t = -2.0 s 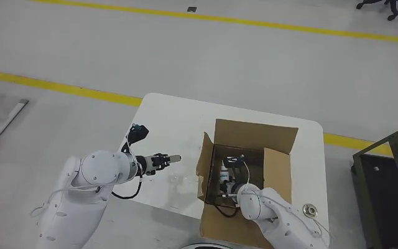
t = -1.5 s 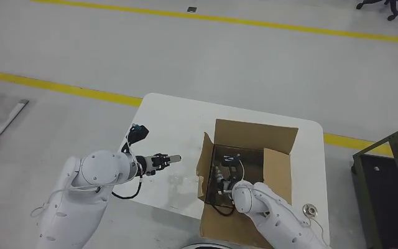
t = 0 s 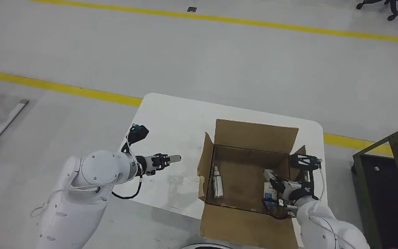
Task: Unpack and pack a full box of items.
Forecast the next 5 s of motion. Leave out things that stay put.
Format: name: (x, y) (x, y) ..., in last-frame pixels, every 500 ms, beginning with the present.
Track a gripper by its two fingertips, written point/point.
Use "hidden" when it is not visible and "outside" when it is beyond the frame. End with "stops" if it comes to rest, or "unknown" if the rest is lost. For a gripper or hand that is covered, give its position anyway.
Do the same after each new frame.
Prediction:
robot's right gripper: (261, 172)/(299, 179) (292, 177)/(305, 181) (302, 182)/(308, 184) (323, 176)/(327, 178) (360, 204)/(360, 205) (355, 214)/(355, 214) (338, 208)/(338, 208) (318, 207)/(328, 207) (310, 212)/(325, 211) (307, 213)/(322, 212) (305, 213)/(320, 212)

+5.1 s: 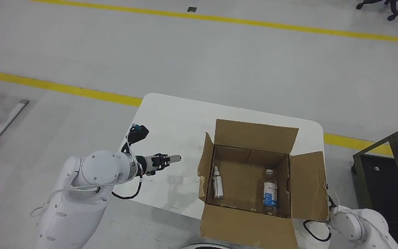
round metal flange: hidden hidden (326, 185) (338, 174) (291, 189) (247, 182) (245, 183) stops
robot's right gripper: (305, 213)/(320, 212) (307, 212)/(316, 212) (318, 201)/(322, 201) (337, 176)/(340, 176) (288, 193)/(292, 191) (246, 185)/(250, 184) (240, 184)/(245, 183) (236, 184)/(251, 180) (281, 161)/(281, 161) (353, 166)/(353, 166) (320, 180)/(320, 180)

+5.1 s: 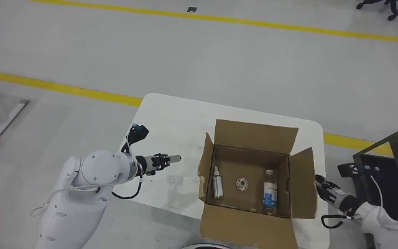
robot's left gripper: (152, 167)/(181, 158) (158, 165)/(186, 158) (192, 167)/(199, 167) (208, 170)/(209, 171) (219, 177)/(219, 177) (223, 176)/(227, 177) (209, 177)/(235, 184) (206, 172)/(234, 179) (188, 162)/(215, 166) (171, 170)/(198, 171) (172, 170)/(198, 171)
robot's right gripper: (309, 180)/(309, 180) (279, 193)/(279, 193) (315, 176)/(315, 176) (342, 176)/(342, 176) (344, 160)/(344, 160) (321, 133)/(321, 133) (304, 123)/(304, 123) (295, 125)/(295, 125) (293, 126)/(293, 126) (297, 142)/(297, 141) (295, 161)/(295, 161)

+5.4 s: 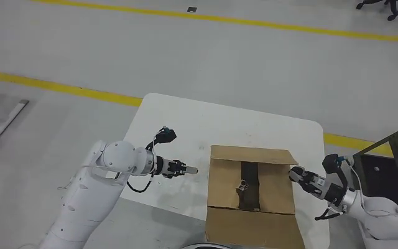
robot's left gripper: (172, 170)/(198, 171) (172, 170)/(198, 171) (172, 170)/(198, 171) (175, 175)/(200, 188) (187, 182)/(195, 188) (189, 200)/(189, 200) (193, 219)/(193, 219) (195, 223)/(195, 223) (199, 222)/(199, 222) (199, 227)/(199, 228) (204, 229)/(204, 230)
robot's right gripper: (288, 172)/(288, 172) (305, 160)/(305, 160) (276, 153)/(276, 153) (274, 160)/(274, 160) (278, 160)/(278, 160) (278, 162)/(278, 162) (278, 163)/(279, 163) (278, 163)/(278, 163) (274, 164)/(275, 164) (272, 167)/(272, 166) (271, 166)/(271, 166)

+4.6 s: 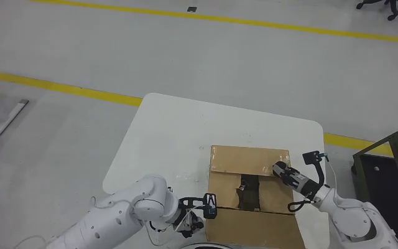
cardboard box: (251, 189) (251, 186) (251, 181) stops
robot's left gripper: (199, 231)/(199, 231) (206, 229)/(206, 229) (216, 204)/(216, 205) (215, 193)/(215, 193) (199, 171)/(211, 199) (177, 167)/(198, 197) (177, 167)/(198, 196) (181, 164)/(201, 192) (188, 156)/(208, 183) (185, 144)/(208, 170) (184, 137)/(208, 163)
robot's right gripper: (272, 166)/(272, 166) (271, 166)/(271, 166) (281, 155)/(281, 155) (276, 161)/(276, 161) (267, 165)/(267, 165) (267, 161)/(267, 161) (264, 170)/(264, 170) (264, 170)/(264, 170) stops

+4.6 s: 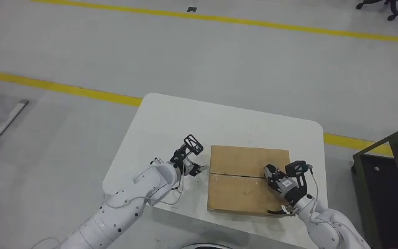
robot's left gripper: (184, 143)/(207, 169) (183, 139)/(207, 164) (179, 155)/(199, 181) (190, 152)/(210, 179) (191, 150)/(206, 166) (193, 150)/(208, 166) (190, 151)/(206, 182) (198, 154)/(211, 179) (206, 165)/(206, 165) (196, 166)/(196, 166) (191, 165)/(191, 165)

